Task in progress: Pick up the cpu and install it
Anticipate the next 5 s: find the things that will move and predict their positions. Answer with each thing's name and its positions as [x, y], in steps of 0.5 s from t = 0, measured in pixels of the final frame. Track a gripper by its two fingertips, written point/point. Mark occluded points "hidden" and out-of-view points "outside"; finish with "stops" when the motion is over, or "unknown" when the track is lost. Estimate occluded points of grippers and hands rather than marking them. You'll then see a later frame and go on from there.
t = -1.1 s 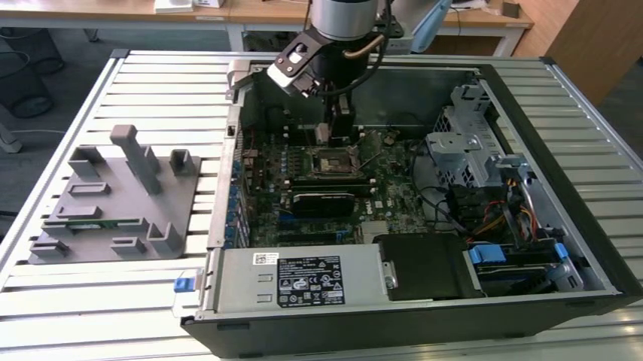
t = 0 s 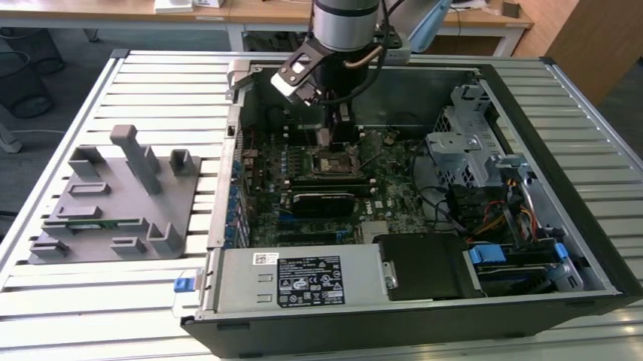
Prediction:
square silver CPU: [331, 143] [331, 146] [332, 149] [332, 151] [333, 154] [334, 156] stops
gripper: [334, 155]/[330, 136] [335, 157]/[331, 139] [335, 160]/[331, 141] [335, 162]/[331, 143] [335, 165]/[331, 146] [335, 167]/[332, 149] [335, 170]/[332, 152] stops

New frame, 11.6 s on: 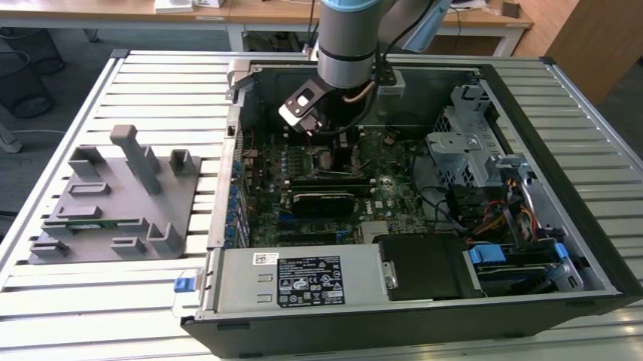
gripper: [335, 175]/[332, 154] [335, 172]/[332, 154] [334, 168]/[333, 157] [334, 163]/[333, 160] stops

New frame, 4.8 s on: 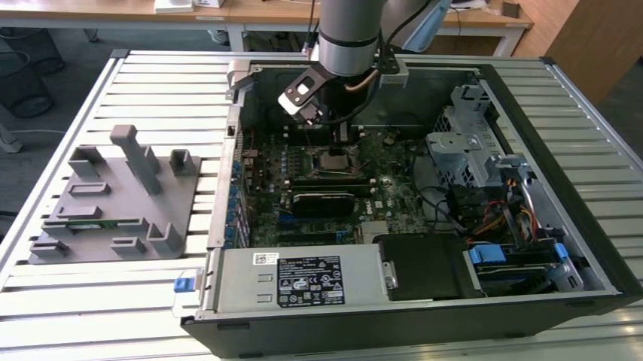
gripper: [334, 159]/[334, 158] [334, 158]/[334, 157] [334, 155]/[334, 155] [335, 152]/[335, 152] [335, 149]/[335, 149] [336, 145]/[336, 145] [336, 141]/[336, 141] [338, 139]/[338, 139] [347, 139]/[347, 139] [355, 139]/[355, 139] [360, 139]/[360, 139]

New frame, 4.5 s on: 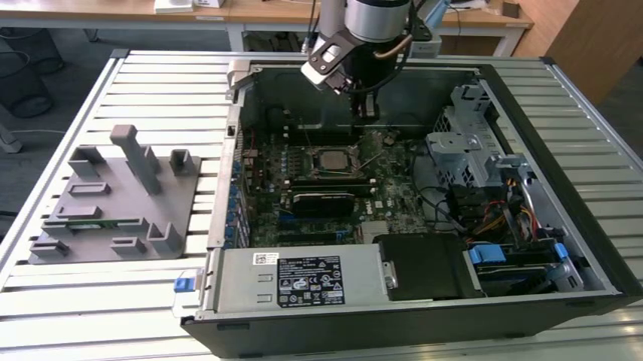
gripper: [355, 139]/[355, 139] [360, 139]/[360, 139] [361, 140]/[361, 140] [366, 141]/[366, 141] [372, 141]/[372, 141] [377, 142]/[377, 141] [384, 142]/[383, 141] [389, 143]/[389, 142] [392, 144]/[392, 144] [391, 147]/[391, 147] [390, 149]/[390, 149]

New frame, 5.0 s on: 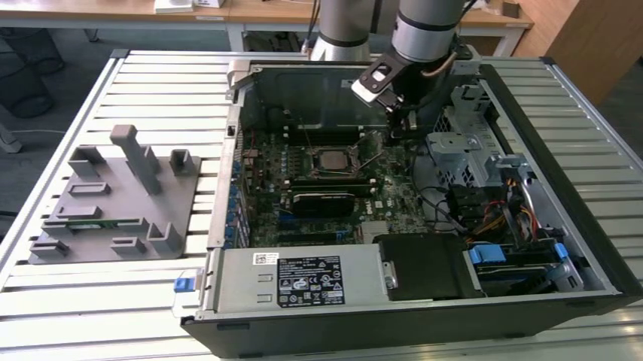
metal CPU socket cover: [369, 152] [369, 152] [369, 152] [369, 152] [368, 151] [366, 151] [364, 150] [362, 149] [359, 148] stops
gripper: [390, 149]/[390, 149] [388, 150]/[388, 149] [386, 150]/[386, 149] [384, 150]/[384, 149] [382, 150]/[382, 150] [381, 150]/[380, 150] [377, 150]/[376, 150] [372, 150]/[372, 150] [368, 150]/[368, 150] [364, 150]/[364, 150] [360, 150]/[360, 150]

